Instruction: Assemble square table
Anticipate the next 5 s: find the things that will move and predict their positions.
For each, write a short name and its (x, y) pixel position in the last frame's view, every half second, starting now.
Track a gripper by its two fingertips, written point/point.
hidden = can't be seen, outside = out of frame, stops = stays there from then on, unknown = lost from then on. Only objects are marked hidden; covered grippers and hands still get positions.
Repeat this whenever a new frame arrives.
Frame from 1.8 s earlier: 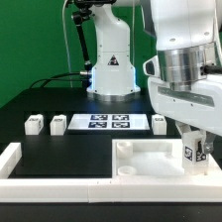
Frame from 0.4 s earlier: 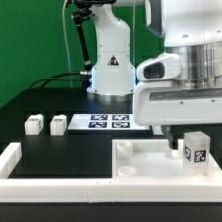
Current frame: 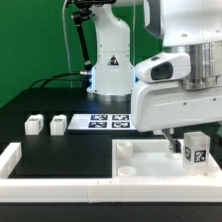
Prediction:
white table leg with tags: (197, 153) (196, 153) (195, 153) (197, 154) (197, 154) (195, 154) (193, 153) stops
gripper: (182, 151)/(214, 146) (187, 150)/(206, 149) (186, 148)/(203, 151) (192, 145)/(200, 151) (194, 145)/(198, 152) (196, 145)/(194, 152) (197, 142)/(191, 156) (205, 129)/(201, 143) (203, 124)/(200, 136) (202, 124)/(200, 137) (202, 111)/(211, 120)

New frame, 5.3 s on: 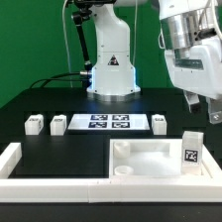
gripper: (198, 113)/(214, 120) (190, 116)/(217, 119) (170, 115)/(200, 116) (167, 117)/(201, 115) (157, 120)/(188, 117) (153, 123)/(182, 118) (153, 121)/(181, 118) (150, 122)/(177, 120) (149, 124)/(176, 123) (146, 124)/(172, 124) (152, 124)/(166, 124)

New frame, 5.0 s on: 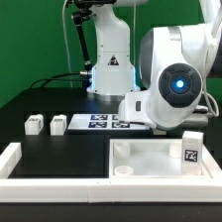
white table leg with tags: (159, 124) (156, 119) (151, 108) (143, 95) (139, 96) (137, 104) (135, 112) (127, 123) (121, 137) (125, 146) (125, 150)
gripper: (152, 124)/(166, 124) (152, 124)/(164, 124) (144, 106)/(157, 105) (139, 97)/(152, 96) (129, 94)/(145, 92) (126, 99)/(142, 97) (128, 107)/(146, 107) (117, 113)/(135, 114) (112, 130)/(130, 131) (115, 139)/(132, 140) (115, 144)/(133, 145)

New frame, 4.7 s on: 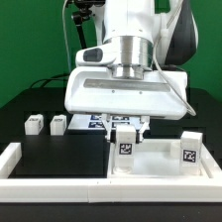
gripper: (115, 142)/(133, 143) (114, 143)/(134, 145) (105, 143)/(143, 145) (104, 143)/(143, 145) (96, 139)/(136, 137) (104, 143)/(144, 140) (116, 142)/(133, 142) (117, 141)/(133, 144) (122, 141)/(129, 147) (120, 141)/(129, 149) (110, 142)/(141, 149)

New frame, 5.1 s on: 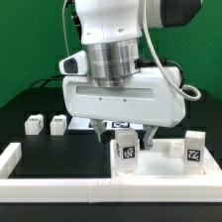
gripper: (109, 143)/(142, 148) (101, 147)/(141, 144) (113, 147)/(130, 146) (113, 146)/(128, 148) (120, 144)/(124, 150) (120, 144)/(122, 151) (116, 142)/(141, 151) (108, 148)/(148, 148) (115, 148)/(140, 148) (117, 145)/(132, 148) (126, 146)/(129, 152)

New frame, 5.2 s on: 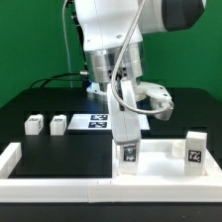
gripper: (129, 146)/(131, 153) (121, 145)/(143, 154) (113, 147)/(148, 151) (111, 150)/(149, 151) (121, 150)/(136, 152) (126, 147)/(130, 154) (132, 148)/(131, 155) (125, 149)/(142, 160) (118, 149)/(147, 157) (107, 149)/(147, 149) (112, 150)/(137, 150)

